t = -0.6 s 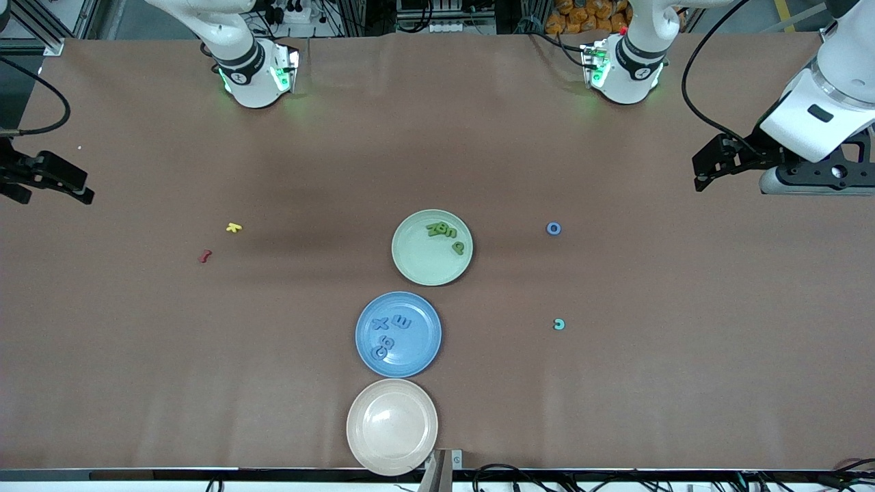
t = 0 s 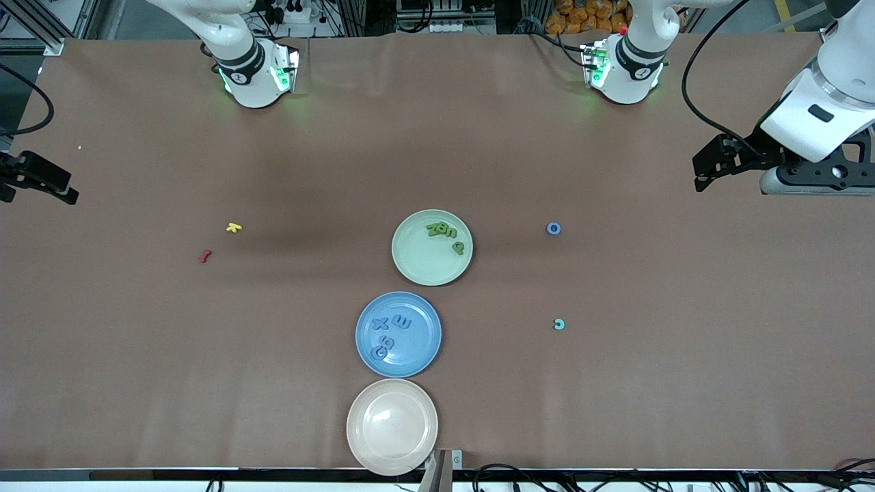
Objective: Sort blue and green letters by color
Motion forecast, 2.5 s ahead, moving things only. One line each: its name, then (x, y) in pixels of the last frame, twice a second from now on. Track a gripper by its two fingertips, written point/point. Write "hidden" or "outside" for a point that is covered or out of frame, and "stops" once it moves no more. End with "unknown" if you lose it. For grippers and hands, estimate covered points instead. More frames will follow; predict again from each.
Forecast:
robot's right gripper: (18, 198)/(76, 199) (27, 203)/(84, 204) (57, 208)/(113, 205) (51, 194)/(109, 191) stops

